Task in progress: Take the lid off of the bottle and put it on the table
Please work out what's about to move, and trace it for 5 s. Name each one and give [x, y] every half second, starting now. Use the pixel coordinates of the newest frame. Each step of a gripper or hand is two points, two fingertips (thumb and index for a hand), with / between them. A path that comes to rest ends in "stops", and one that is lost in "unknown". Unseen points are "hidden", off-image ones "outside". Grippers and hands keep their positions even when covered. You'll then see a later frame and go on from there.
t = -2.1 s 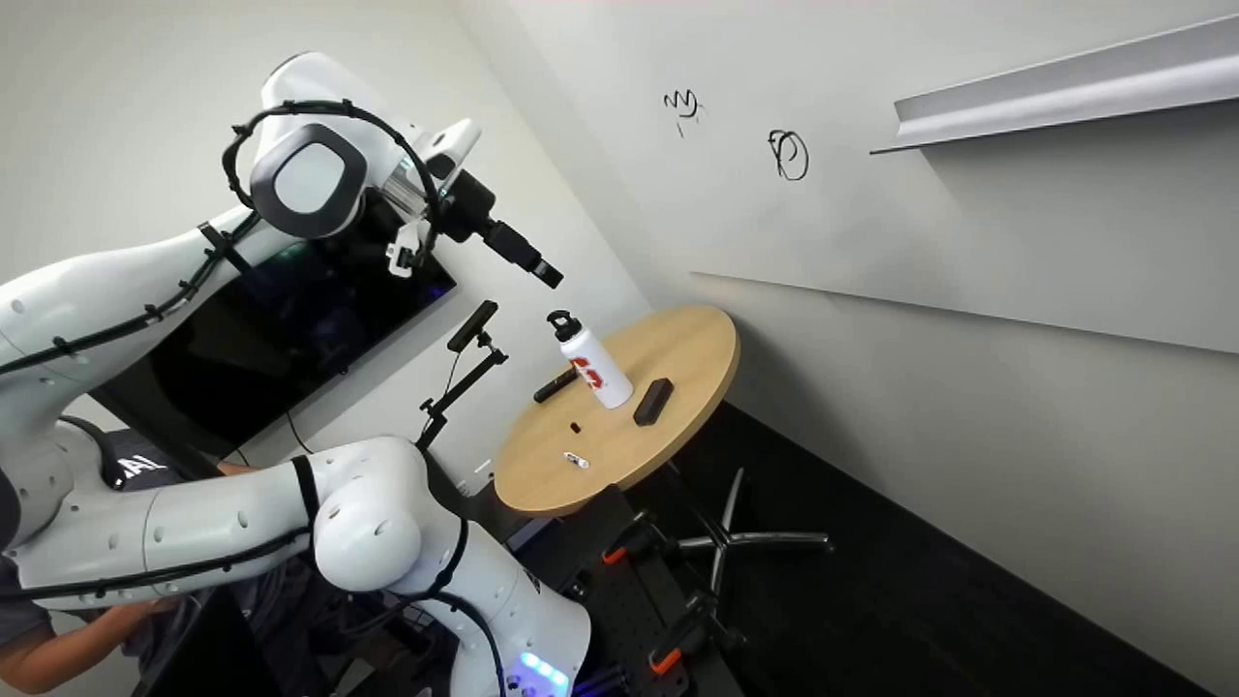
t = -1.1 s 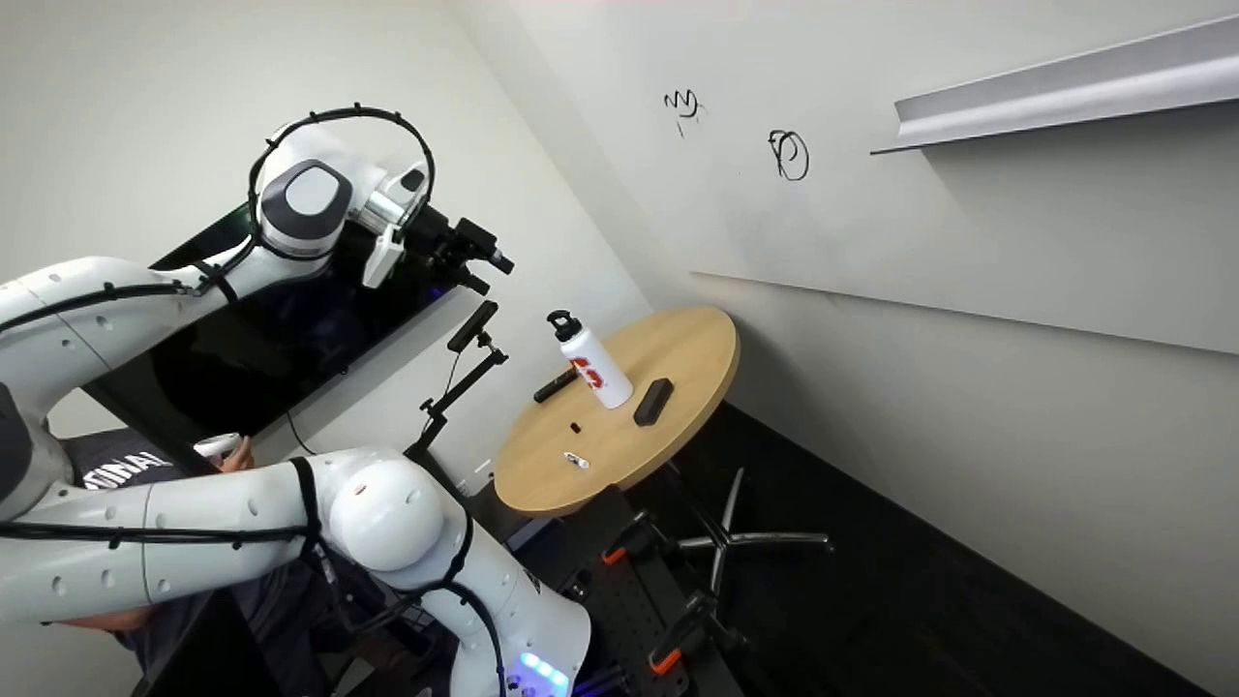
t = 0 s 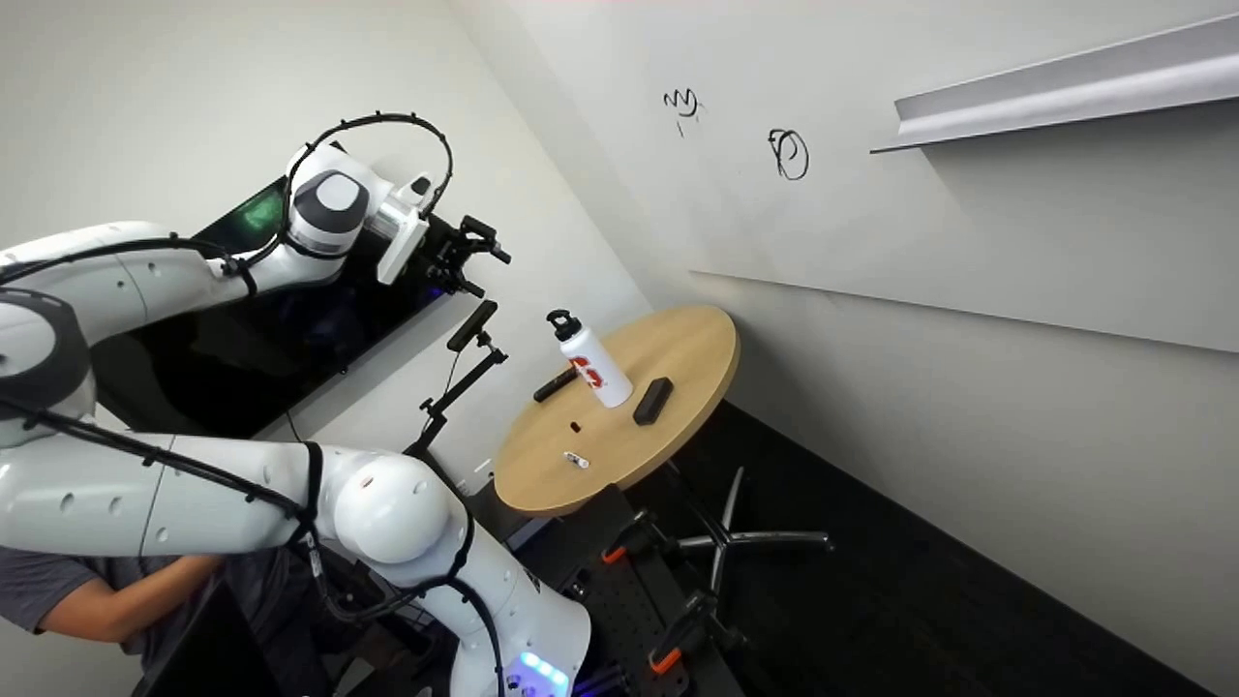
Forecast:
operator's hand holding controller: outside [143, 544]/[190, 530] [167, 531]/[208, 521] [192, 518]/[228, 511] [148, 527]/[191, 514] [179, 511]/[214, 501] [194, 511]/[227, 503] [198, 509]/[231, 502] [200, 507]/[235, 501] [203, 505]/[238, 500] [186, 504]/[221, 498]
gripper: [511, 262]/[486, 293] [530, 265]/[505, 299] [531, 266]/[506, 299] [541, 274]/[521, 308] [548, 282]/[529, 315] [549, 285]/[530, 318] [550, 295]/[531, 325] [557, 293]/[538, 322] [563, 298]/[549, 319] [560, 307]/[556, 313] [558, 309]/[554, 315]

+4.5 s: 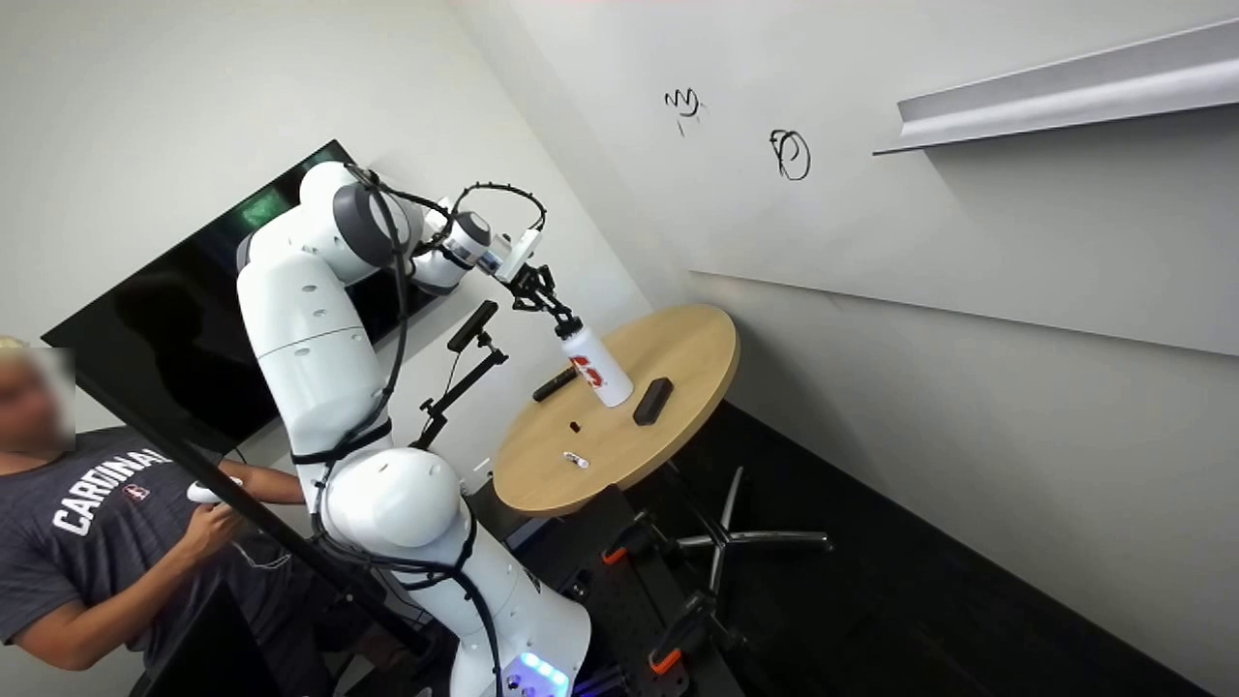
black bottle lid: [565, 323] [563, 325] [560, 324] [561, 300] [571, 282] [606, 288] [628, 292] [644, 304] [658, 324] [673, 344] [678, 350]
operator's hand holding controller: [203, 505]/[238, 500] [185, 503]/[220, 498] [165, 497]/[202, 487] [209, 493]/[241, 481] [224, 495]/[256, 481] [136, 516]/[176, 499] [133, 559]/[173, 539] [140, 590]/[180, 568] [126, 605]/[168, 582] [111, 620]/[155, 596] [72, 615]/[115, 594]
gripper: [560, 307]/[556, 313] [558, 309]/[554, 315] [554, 307]/[550, 313] [542, 286]/[538, 292] [563, 263]/[561, 270] [605, 273]/[603, 280] [611, 275]/[608, 281] [653, 283]/[651, 290] [667, 305]/[665, 311] [668, 334]/[665, 340] [664, 321]/[657, 342]

